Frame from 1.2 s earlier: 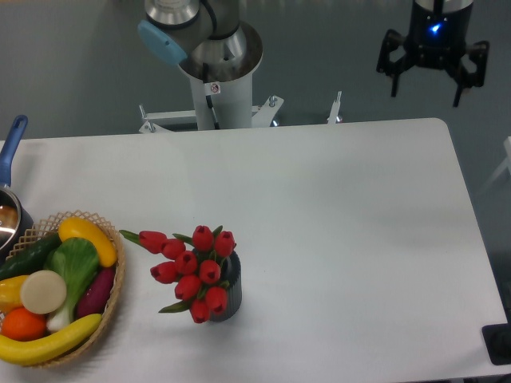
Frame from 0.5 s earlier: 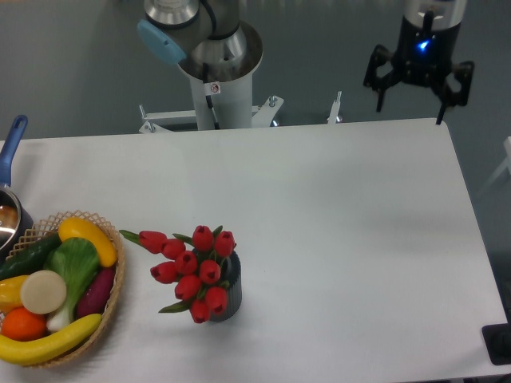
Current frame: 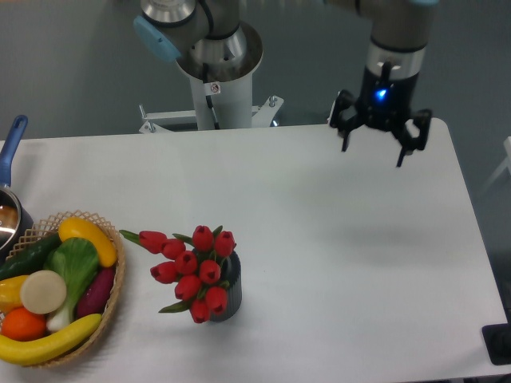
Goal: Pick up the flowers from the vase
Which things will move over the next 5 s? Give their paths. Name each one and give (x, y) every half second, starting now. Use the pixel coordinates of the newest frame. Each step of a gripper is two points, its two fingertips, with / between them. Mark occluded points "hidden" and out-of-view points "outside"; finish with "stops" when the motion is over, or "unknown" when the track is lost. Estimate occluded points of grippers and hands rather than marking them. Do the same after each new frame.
red tulip bouquet: (192, 269) (192, 269) (192, 269) (192, 269) (192, 269) (192, 269) (192, 269) (192, 269) (194, 269) (190, 259) (194, 243)
gripper: (398, 162)/(347, 148) (359, 197)/(308, 183) (305, 233)/(258, 208) (253, 244)/(210, 213) (236, 261)/(198, 226) (233, 274)/(196, 238) (225, 279)/(189, 242) (215, 276)/(193, 253) (212, 271)/(199, 259) (206, 262)/(194, 250) (207, 254)/(192, 241)

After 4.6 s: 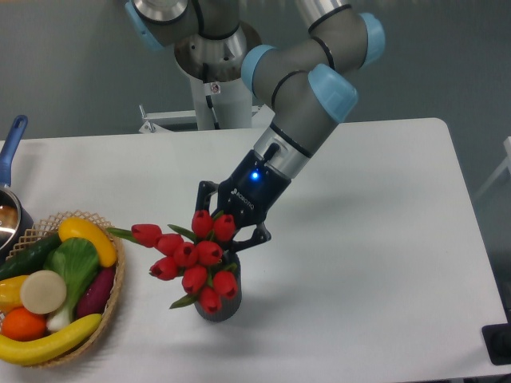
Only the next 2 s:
red tulip bouquet: (190, 258) (194, 241) (198, 225) (227, 207) (243, 196)
gripper: (206, 261)/(193, 249) (206, 252)/(191, 240) (209, 233)/(192, 220) (225, 216)/(205, 204) (288, 208)/(267, 198)

